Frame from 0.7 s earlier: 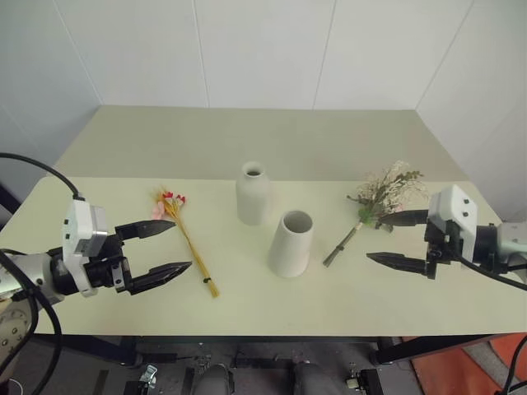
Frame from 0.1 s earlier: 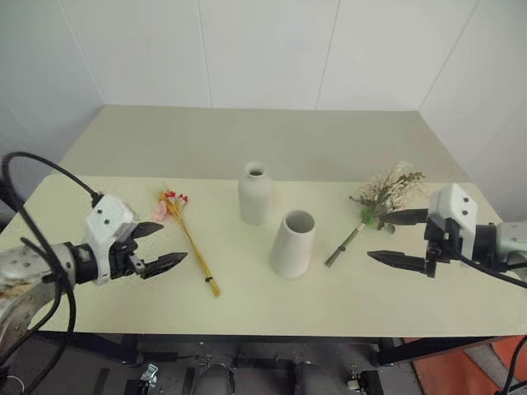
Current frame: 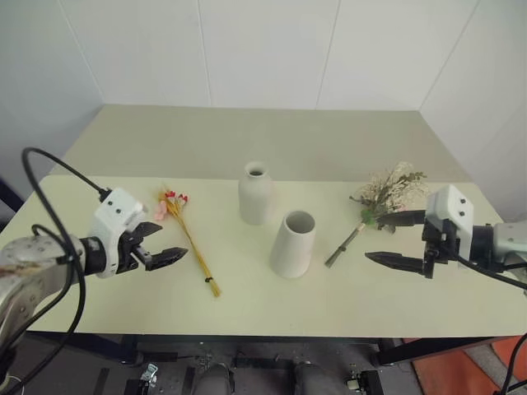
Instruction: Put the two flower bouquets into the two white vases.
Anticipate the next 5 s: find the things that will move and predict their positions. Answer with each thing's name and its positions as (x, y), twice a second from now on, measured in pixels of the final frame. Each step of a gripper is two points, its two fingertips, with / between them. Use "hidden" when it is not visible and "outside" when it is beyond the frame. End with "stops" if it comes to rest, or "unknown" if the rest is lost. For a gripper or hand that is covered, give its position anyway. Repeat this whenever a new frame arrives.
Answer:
yellow wheat bouquet with pink flowers: (183, 232) (183, 232) (178, 237) (153, 193) (215, 89) (248, 64) (265, 64) (269, 84) (267, 111) (264, 118) (264, 118)
left gripper: (188, 250)/(163, 227) (194, 250)/(176, 229) (184, 247)/(177, 238) (156, 208)/(152, 203) (221, 107)/(216, 105) (253, 82)/(248, 81) (268, 82)/(263, 81) (270, 107)/(261, 103) (253, 164)/(238, 145) (226, 214)/(212, 177) (222, 223)/(209, 183)
right gripper: (365, 254)/(375, 219) (360, 255)/(372, 221) (356, 258)/(369, 224) (356, 256)/(367, 222) (354, 252)/(369, 219) (356, 254)/(371, 221) (358, 257)/(374, 223) (358, 260)/(374, 225) (355, 245)/(374, 221) (344, 220)/(369, 212) (341, 220)/(361, 217)

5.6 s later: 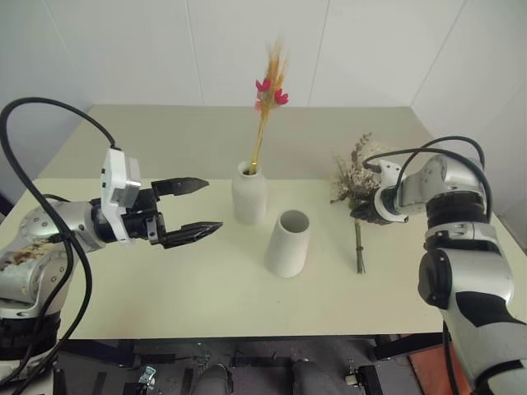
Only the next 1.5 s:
white and green flower bouquet: (358, 191) (372, 82) (346, 80) (314, 144)
right gripper: (350, 215)/(356, 211) (342, 125)/(349, 120) (311, 140)/(319, 136) (297, 204)/(309, 189)

